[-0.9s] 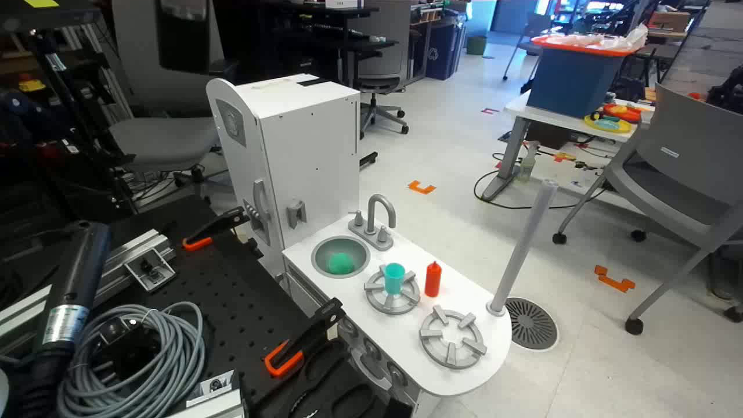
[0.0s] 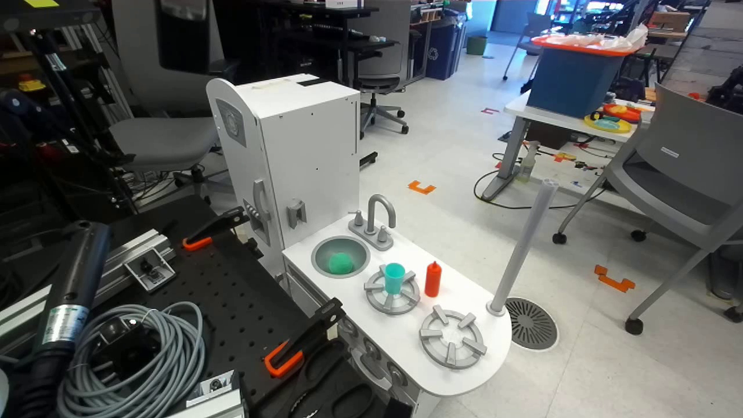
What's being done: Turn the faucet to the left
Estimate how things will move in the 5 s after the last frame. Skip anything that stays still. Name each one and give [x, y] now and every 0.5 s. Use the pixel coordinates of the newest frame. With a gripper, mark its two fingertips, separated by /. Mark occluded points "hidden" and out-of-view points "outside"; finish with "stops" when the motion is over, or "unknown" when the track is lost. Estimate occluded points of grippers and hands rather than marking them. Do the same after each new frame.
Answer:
gripper: [189, 68]/[184, 37] [233, 69]/[217, 39] [413, 133]/[370, 106] [457, 176]/[413, 168] [427, 208]/[391, 208] [411, 219]/[378, 226] [392, 212]/[361, 223] [403, 212]/[373, 226] [399, 214]/[371, 229] [392, 208]/[364, 223] [374, 226]/[343, 235]

